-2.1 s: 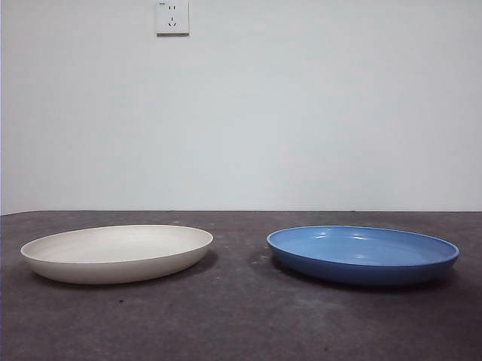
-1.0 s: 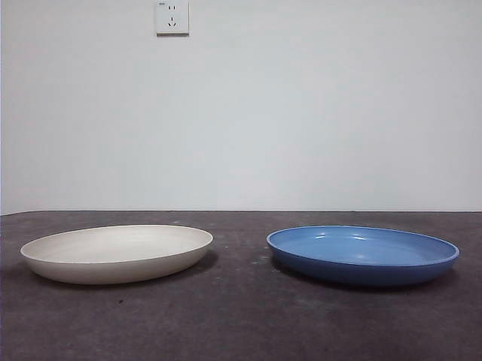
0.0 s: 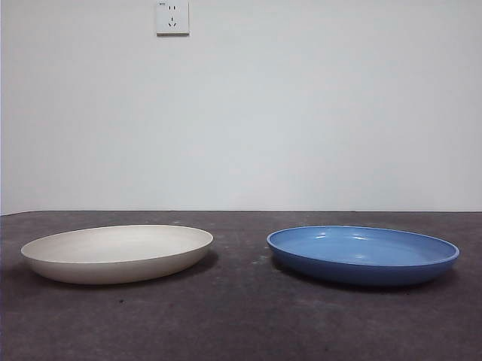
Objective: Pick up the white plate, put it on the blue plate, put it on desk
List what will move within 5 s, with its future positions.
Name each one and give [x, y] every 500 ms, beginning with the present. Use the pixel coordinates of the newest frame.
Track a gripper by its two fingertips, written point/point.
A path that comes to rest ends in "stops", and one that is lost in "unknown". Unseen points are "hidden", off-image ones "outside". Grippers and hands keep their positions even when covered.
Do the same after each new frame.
white plate: [117, 254] [117, 254] [117, 254] [117, 254] [117, 254] [117, 254] [118, 255] [122, 224] [175, 159] [259, 130] [323, 175]
left gripper: outside outside [0, 89]/[31, 68] [6, 158]/[69, 138] [13, 222]/[81, 208] [18, 252]/[76, 242] [34, 256]/[58, 252] [48, 214]/[54, 213] [100, 152]/[106, 150] [180, 130]/[186, 128] [240, 169]/[245, 167]

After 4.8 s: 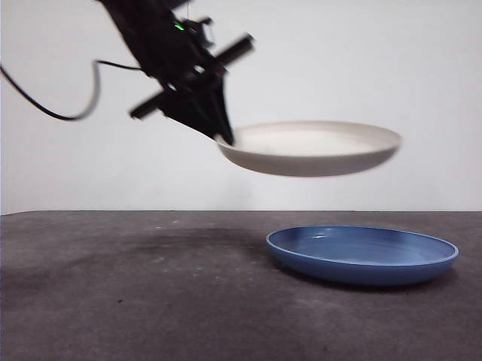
white plate: [309, 148] [341, 208] [358, 241] [360, 246] stops
left gripper: [226, 146]/[231, 144] [257, 197]/[263, 195] [265, 220]/[285, 216] [258, 187]/[294, 176] [194, 26]/[231, 3] [106, 23]/[139, 0] [88, 22]/[120, 0] stops
right gripper: outside outside outside outside outside outside outside outside [415, 191]/[477, 207] [411, 233]/[458, 245] [424, 249]/[438, 253]

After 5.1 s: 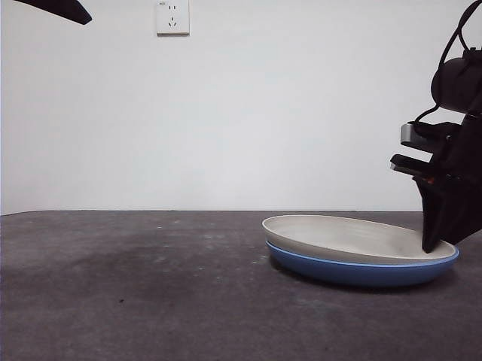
white plate: [359, 247] [352, 239] [334, 175] [283, 176] [232, 201] [227, 245] stops
blue plate: [362, 257] [357, 249] [337, 185] [286, 187] [235, 214] [230, 257] stops
right gripper: [427, 252]/[434, 254] [421, 233]/[427, 235] [403, 170]/[409, 173] [355, 172]/[361, 174] [309, 194]/[315, 197] [305, 242]/[311, 245] [291, 235]/[325, 246] [304, 169]/[346, 184] [346, 61]/[389, 91] [415, 6]/[454, 25] [429, 0]/[467, 10]

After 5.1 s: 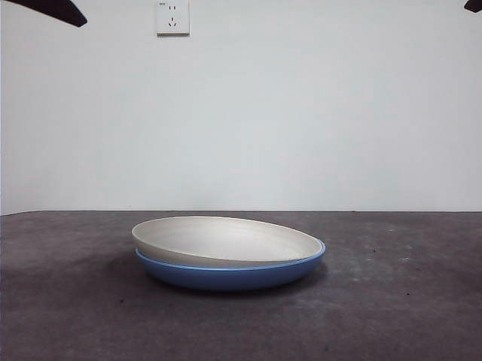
left gripper: [84, 24]/[125, 0] [94, 2]/[132, 0] [94, 2]/[132, 0] [94, 2]/[132, 0] outside outside outside outside outside outside outside

